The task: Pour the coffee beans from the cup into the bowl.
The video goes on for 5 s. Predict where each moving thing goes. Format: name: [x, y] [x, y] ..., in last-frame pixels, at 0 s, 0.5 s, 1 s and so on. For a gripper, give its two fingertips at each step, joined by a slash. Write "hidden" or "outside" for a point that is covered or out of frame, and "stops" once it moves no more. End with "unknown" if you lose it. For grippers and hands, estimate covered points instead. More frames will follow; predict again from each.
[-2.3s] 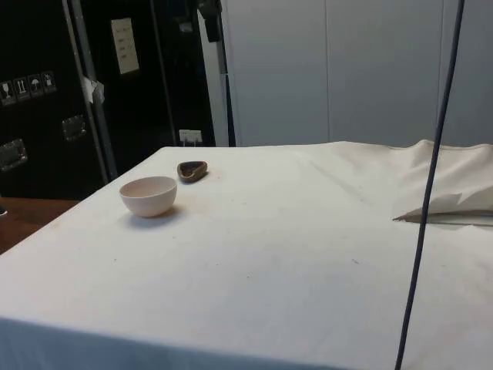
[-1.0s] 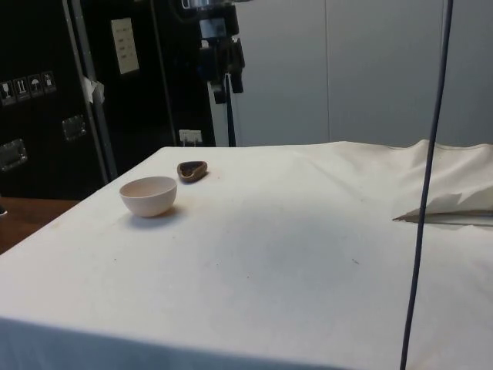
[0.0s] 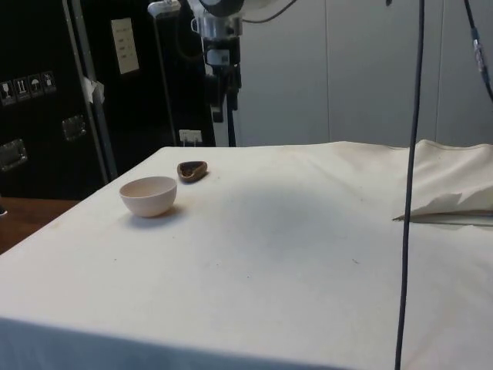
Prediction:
black robot gripper: [218, 122]/[233, 109] [212, 134]/[227, 120] [200, 141]/[216, 125] [193, 146]/[210, 129] [188, 150]/[206, 133] [190, 150]/[207, 134] [193, 151]/[209, 135] [194, 154]/[209, 138] [193, 160]/[208, 143] [191, 165]/[207, 148] [189, 168]/[206, 152]

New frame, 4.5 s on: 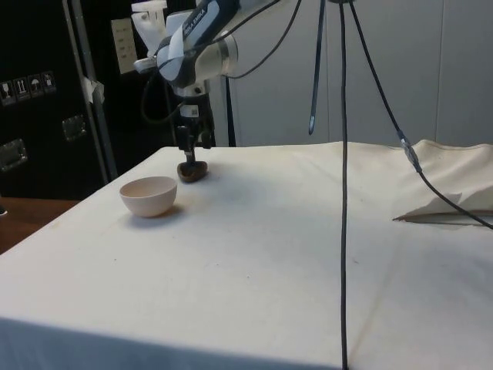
small brown cup: [192, 171] [192, 171] [192, 171] [192, 171] [192, 171] [192, 171] [192, 171] [191, 170] [190, 163] [185, 147] [180, 130]
black robot gripper: [191, 165]/[207, 148] [189, 168]/[206, 152] [190, 168]/[206, 152] [189, 171]/[206, 155] [188, 172]/[206, 156] [189, 171]/[206, 156] [190, 171]/[205, 158] [194, 169]/[202, 162] [195, 161]/[199, 158] [191, 145]/[195, 142] [185, 129]/[188, 126]

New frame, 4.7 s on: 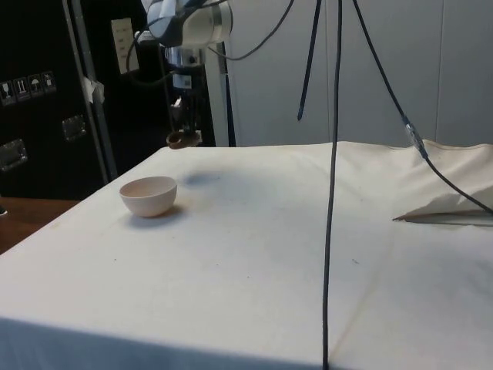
small brown cup: [183, 140] [177, 124] [171, 109] [164, 96] [158, 87] [153, 89] [148, 95] [143, 101] [142, 105] [143, 111] [145, 126]
black robot gripper: [189, 138]/[193, 135] [182, 122]/[186, 119] [175, 106]/[179, 104] [169, 92]/[173, 90] [163, 83]/[167, 81] [158, 84]/[162, 82] [153, 90]/[157, 88] [147, 96]/[152, 94] [147, 100]/[151, 97] [147, 106]/[152, 103] [150, 119]/[155, 116]

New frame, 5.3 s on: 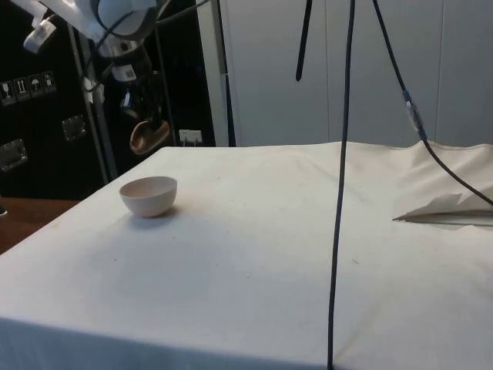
small brown cup: [149, 137] [155, 145] [157, 145] [159, 146] [149, 150] [151, 148] [153, 147] [153, 147] [153, 147] [153, 146] hidden
black robot gripper: [154, 129]/[159, 126] [158, 137]/[163, 134] [159, 138]/[164, 135] [161, 138]/[166, 135] [152, 142]/[156, 139] [153, 141]/[158, 138] [154, 140]/[159, 137] [154, 139]/[159, 137] [155, 139]/[159, 136] [154, 137]/[159, 135] [152, 135]/[157, 133]

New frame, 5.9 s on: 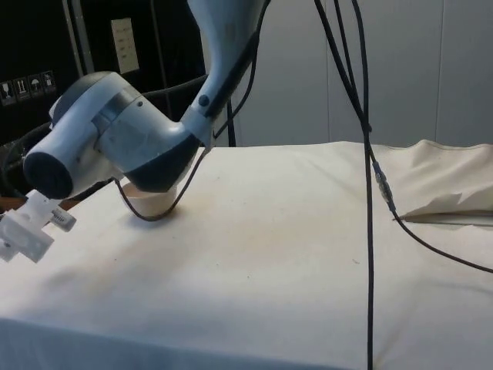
black robot gripper: [149, 129]/[153, 128] [145, 126]/[150, 124] [141, 122]/[146, 121] [140, 121]/[145, 120] [140, 122]/[144, 121] [139, 122]/[144, 121] [139, 121]/[144, 120] [141, 119]/[146, 117] [142, 116]/[147, 114] [143, 113]/[148, 112] [145, 111]/[149, 109]

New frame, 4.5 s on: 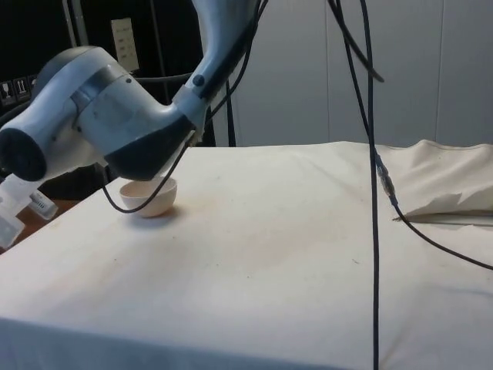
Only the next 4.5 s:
small brown cup: hidden hidden hidden [151, 118] [155, 118] [159, 120] [162, 128] [161, 138] [160, 146] [160, 152]
black robot gripper: [143, 113]/[148, 112] [145, 111]/[149, 109] [149, 111]/[153, 108] [153, 110]/[157, 107] [157, 109]/[162, 107] [161, 112]/[166, 109] [163, 120]/[168, 117] [163, 129]/[167, 126] [162, 138]/[166, 135] [162, 144]/[167, 141]

